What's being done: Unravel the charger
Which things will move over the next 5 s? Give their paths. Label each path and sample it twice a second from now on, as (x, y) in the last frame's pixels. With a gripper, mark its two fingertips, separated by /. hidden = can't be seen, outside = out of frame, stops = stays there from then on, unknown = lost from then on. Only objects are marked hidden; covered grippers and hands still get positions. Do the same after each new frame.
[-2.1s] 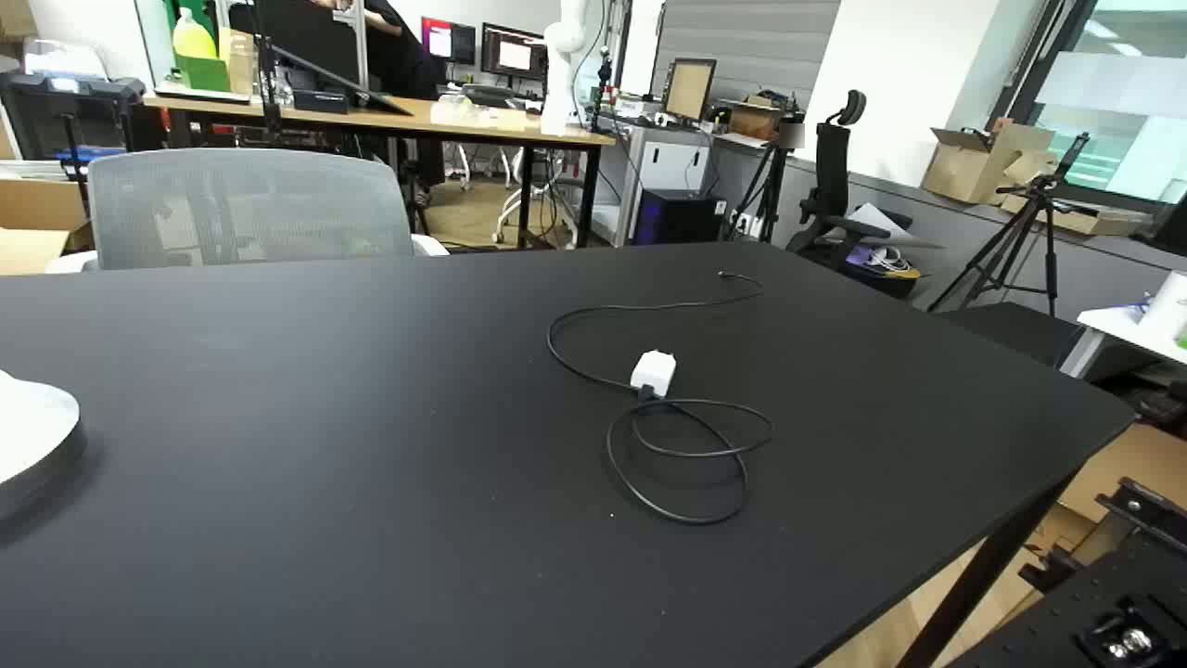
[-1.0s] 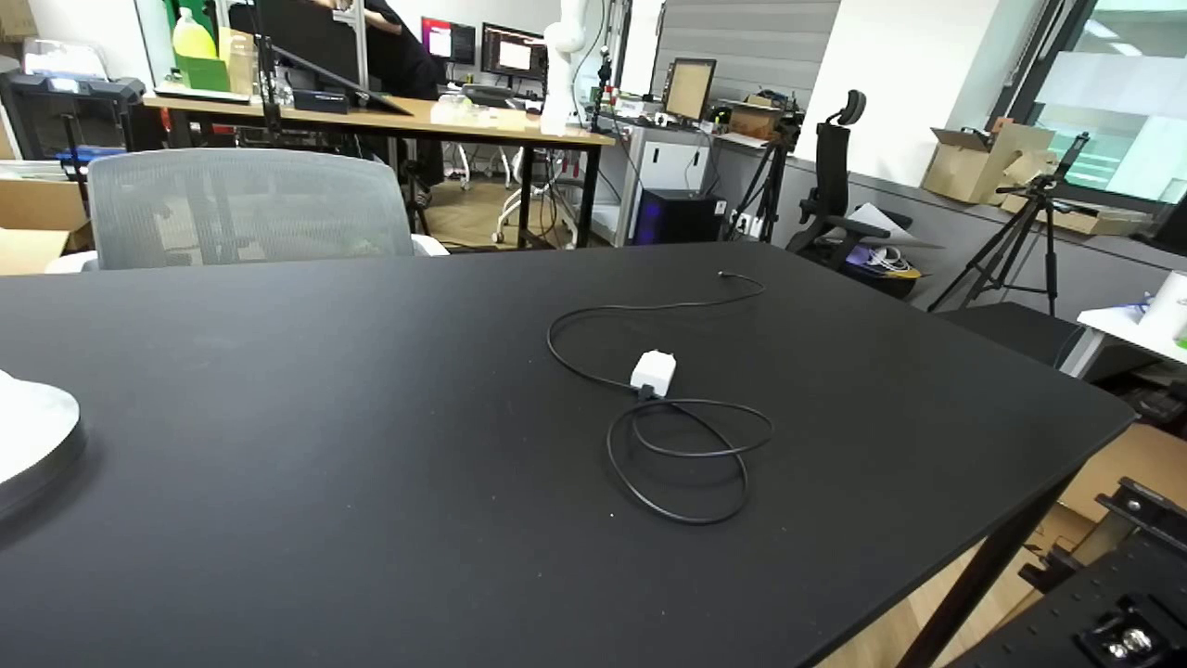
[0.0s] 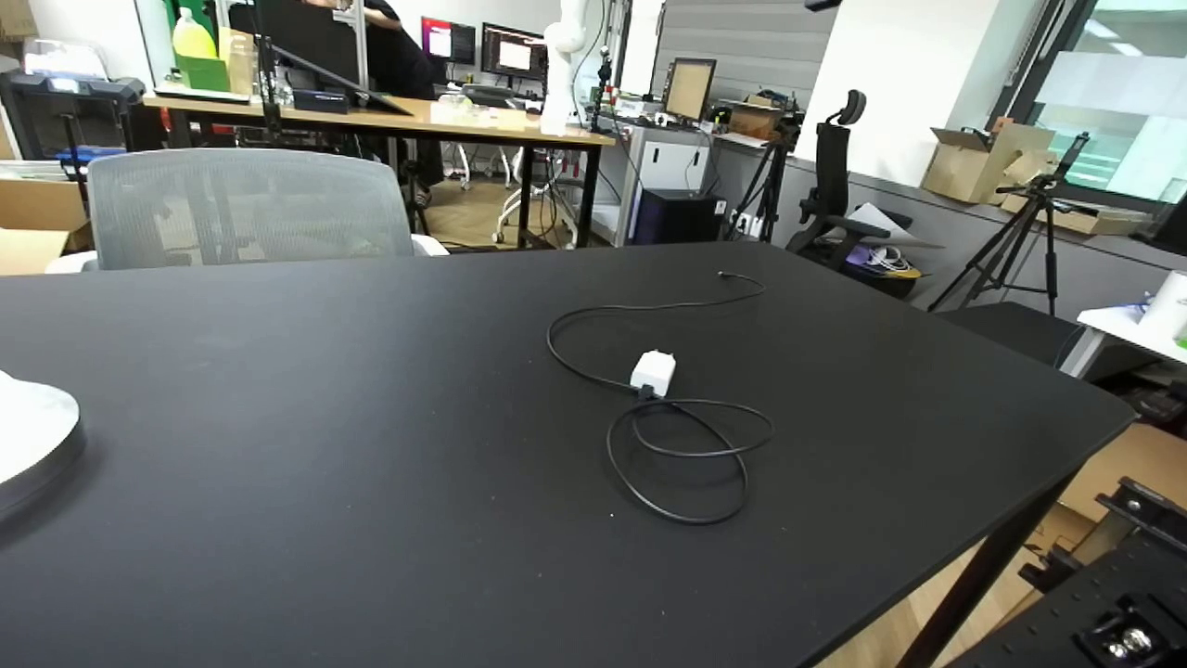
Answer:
gripper: outside (863, 52)/outside (854, 86)/(731, 38) (943, 192)/(819, 177) (936, 221)/(812, 206) (873, 243)/(774, 218) (794, 298)/(709, 275) (735, 356)/(655, 334) (697, 378)/(623, 353) (678, 381)/(628, 363) (667, 365)/(633, 354)

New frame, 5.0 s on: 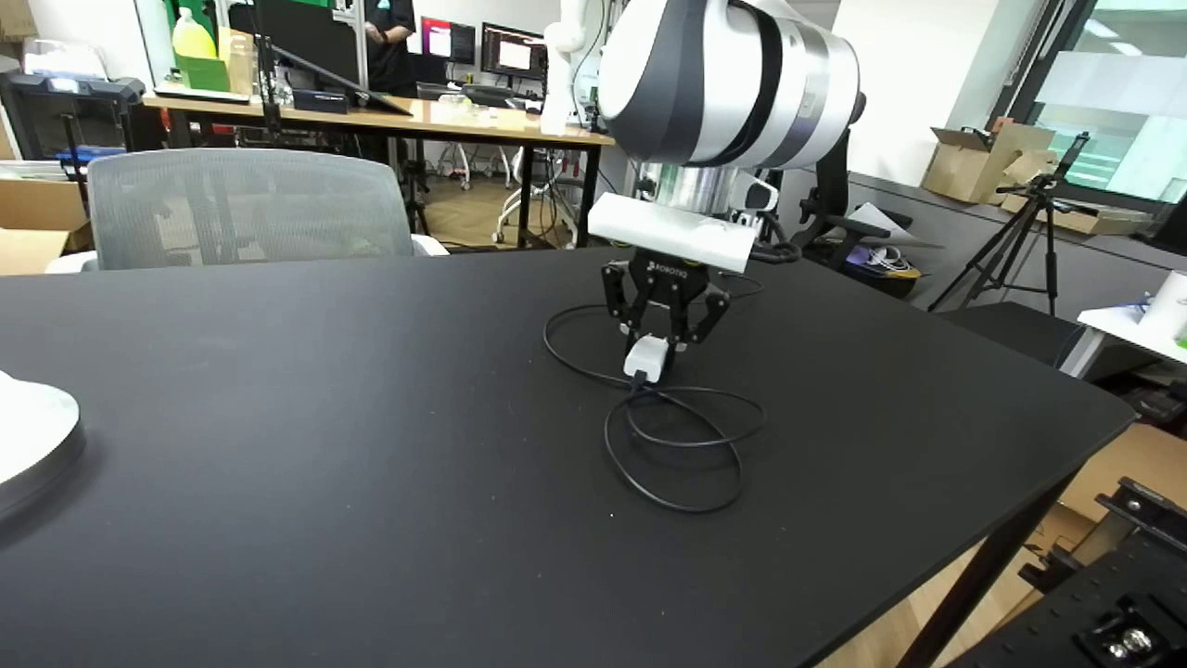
white charger with black cable: (653, 380) (655, 311) (638, 276) (619, 333) (614, 347) stops
gripper: (667, 365)/(633, 354) (666, 265)/(633, 259) (652, 191)/(618, 186) (634, 245)/(593, 238) (707, 250)/(649, 237) (728, 252)/(641, 235) (736, 273)/(649, 263) (735, 279)/(649, 271) (719, 269)/(645, 278) (714, 272)/(642, 282) (708, 270)/(636, 279)

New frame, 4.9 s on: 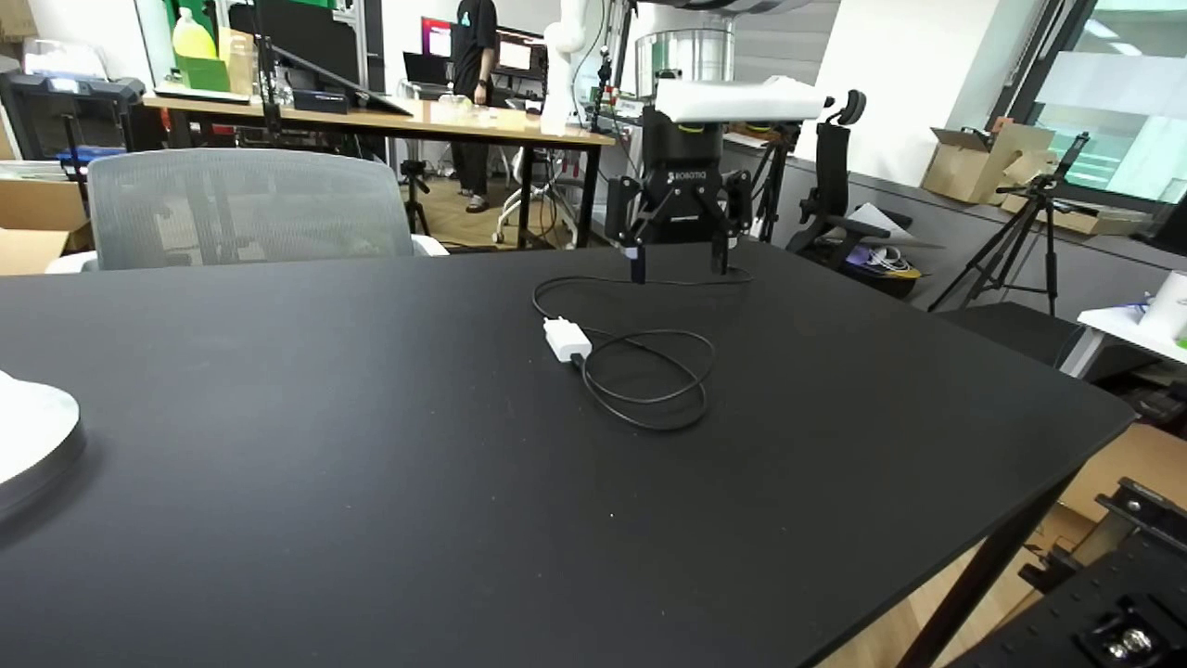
white charger with black cable: (614, 347) (614, 347) (614, 347) (614, 347) (614, 347) (617, 346) (620, 337) (621, 307) (620, 313) (622, 317) (665, 313)
gripper: (714, 272)/(642, 282) (660, 266)/(591, 276) (605, 291)/(537, 297) (593, 325)/(523, 328) (597, 339)/(531, 343) (588, 347)/(557, 349) (589, 334)/(559, 337) (596, 283)/(566, 288) (597, 292)/(565, 294) (611, 297)/(579, 291) (680, 291)/(650, 286)

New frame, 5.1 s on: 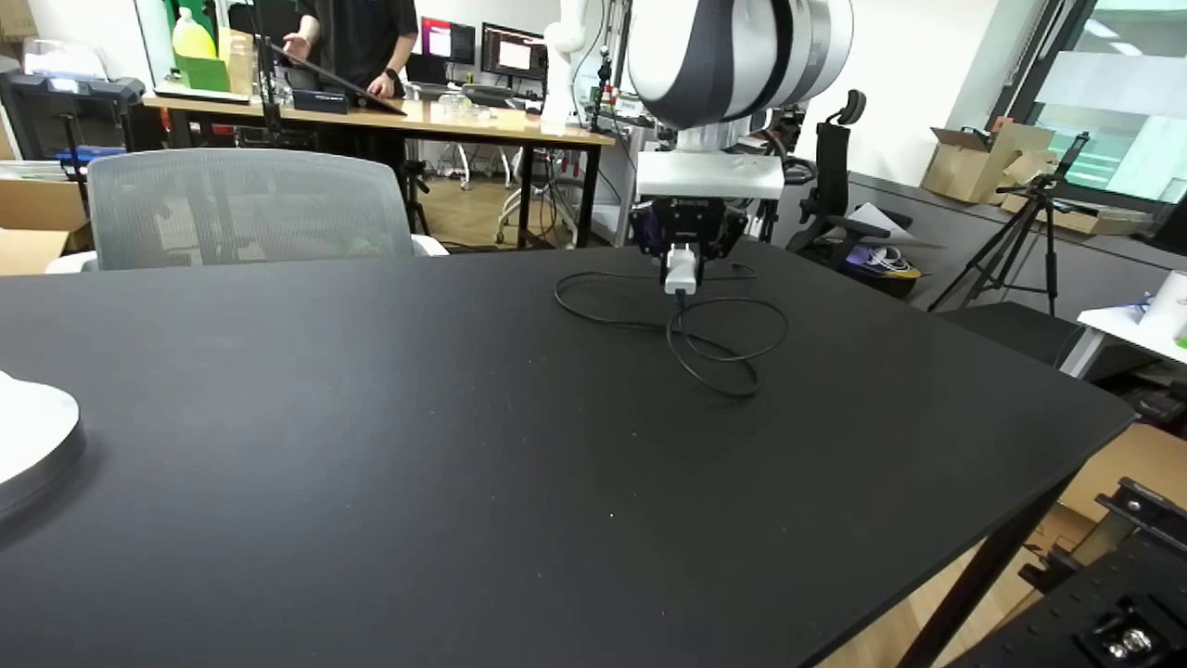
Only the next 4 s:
white charger with black cable: (679, 312) (679, 253) (667, 264) (655, 281) (636, 314) (615, 352) (615, 374) (638, 373) (638, 373)
gripper: (694, 281)/(664, 279) (690, 198)/(660, 201) (643, 165)/(613, 173) (619, 236)/(591, 249) (592, 261)/(569, 277) (557, 371)/(541, 395) (591, 406)/(583, 424) (641, 318)/(619, 336) (653, 288)/(600, 307)

